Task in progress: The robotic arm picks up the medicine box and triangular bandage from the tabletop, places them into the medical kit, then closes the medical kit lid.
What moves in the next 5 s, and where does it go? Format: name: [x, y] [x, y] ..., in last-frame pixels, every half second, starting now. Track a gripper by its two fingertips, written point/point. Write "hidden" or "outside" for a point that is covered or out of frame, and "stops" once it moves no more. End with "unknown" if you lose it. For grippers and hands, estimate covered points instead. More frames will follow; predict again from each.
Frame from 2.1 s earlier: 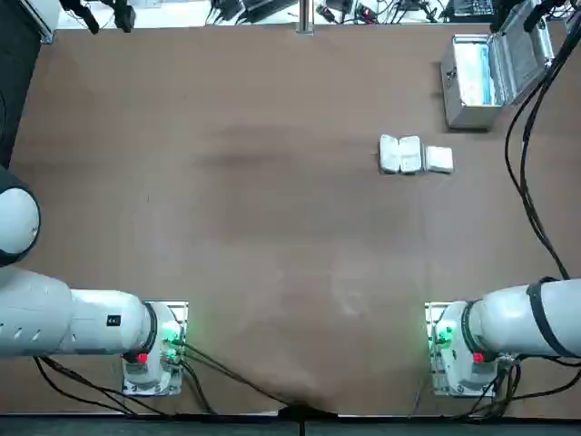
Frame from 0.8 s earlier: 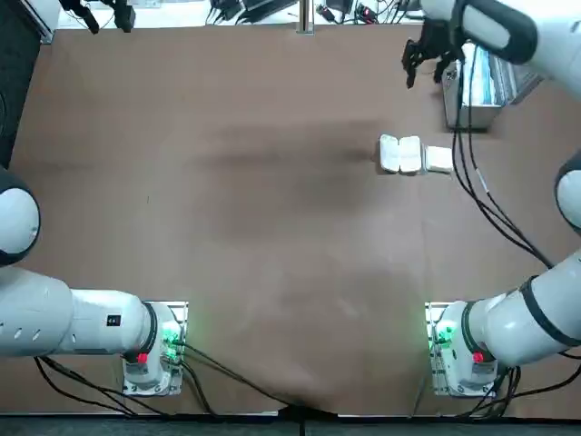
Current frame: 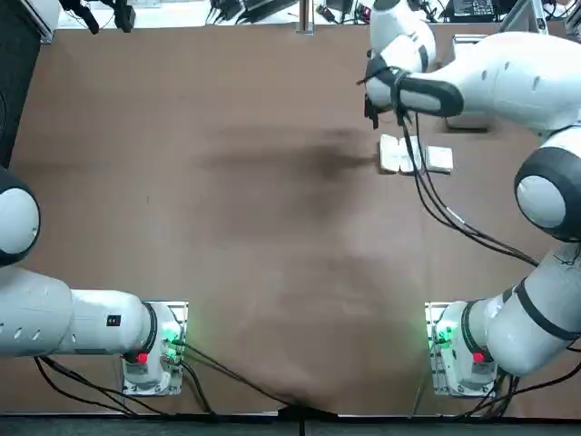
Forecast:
white plastic medicine box: [400, 154] [400, 154] [401, 155] [401, 158] [398, 155] [419, 133] [452, 103] hidden hidden hidden hidden
right gripper: [375, 127]/[401, 124] [372, 144]/[398, 143] [376, 151]/[399, 151] [382, 151]/[396, 152] [385, 144]/[394, 144] [406, 120]/[415, 121] [439, 90]/[448, 91] [464, 70]/[474, 71] [473, 67]/[482, 68] [475, 70]/[484, 71] [476, 73]/[485, 74]

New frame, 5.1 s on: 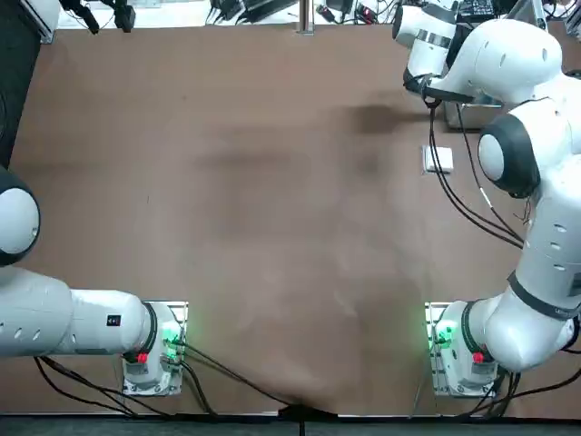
right gripper: [476, 74]/[485, 74] [476, 78]/[485, 79] [476, 80]/[485, 81] [474, 81]/[487, 81] [472, 81]/[489, 82] [471, 81]/[490, 82] [472, 74]/[492, 76] [474, 67]/[494, 69] [470, 64]/[491, 66] [467, 61]/[488, 62] [460, 61]/[482, 61]

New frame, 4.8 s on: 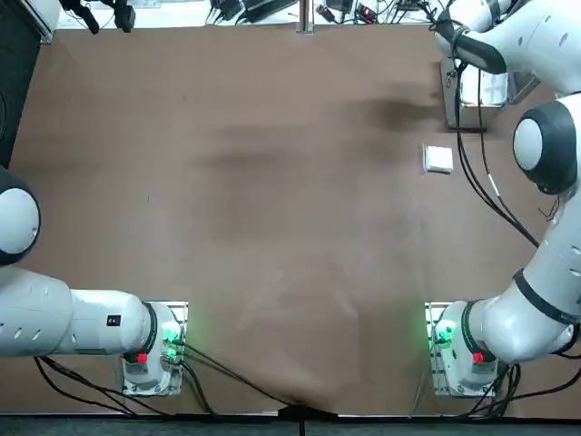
white packaged triangular bandage: [438, 159] [438, 159] [438, 159] [438, 159] [438, 159] [438, 159] [438, 158] [428, 126] [440, 85] [449, 66] hidden
right gripper: [465, 59]/[486, 60] [445, 76]/[466, 74] [421, 113]/[438, 109] [414, 135]/[429, 132] [416, 148]/[429, 145] [418, 153]/[430, 150] [421, 152]/[427, 150] [427, 118]/[432, 117] [439, 78]/[444, 77] [459, 51]/[464, 51] [483, 38]/[489, 38]

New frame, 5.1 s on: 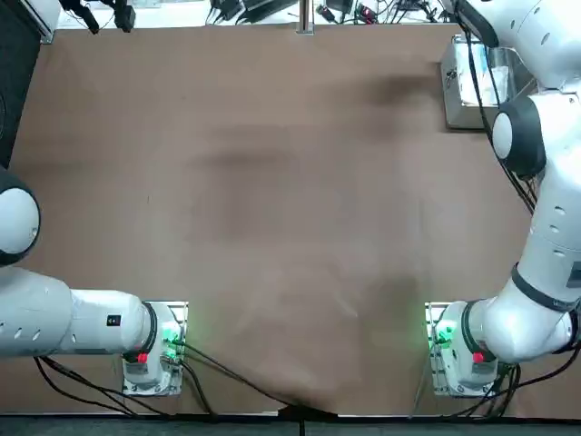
right gripper: [488, 35]/[493, 35] [488, 40]/[493, 40] [486, 43]/[492, 43] [486, 45]/[491, 45] [486, 47]/[491, 47] [486, 47]/[491, 47] [486, 47]/[492, 47] [479, 49]/[496, 48] [474, 47]/[494, 46] [478, 38]/[498, 38] [489, 27]/[510, 27]

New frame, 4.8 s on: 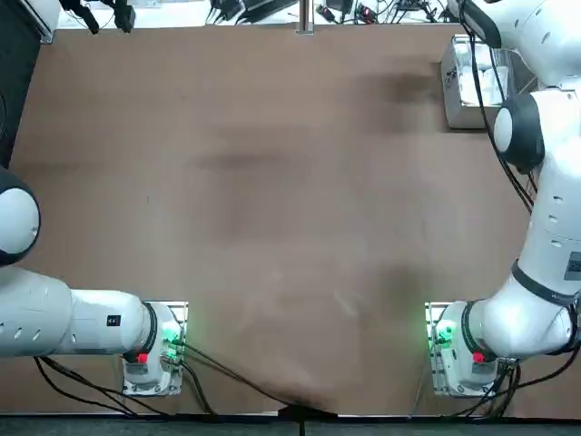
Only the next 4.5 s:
silver medical kit lid: [524, 50] [524, 50] [524, 50] [524, 50] [514, 53] [500, 57] [486, 62] stops
right gripper: [480, 32]/[501, 32] [505, 17]/[527, 17] [536, 12]/[557, 12] outside outside outside [506, 31]/[527, 20] [491, 30]/[511, 24] [479, 22]/[502, 19] [473, 11]/[500, 10]

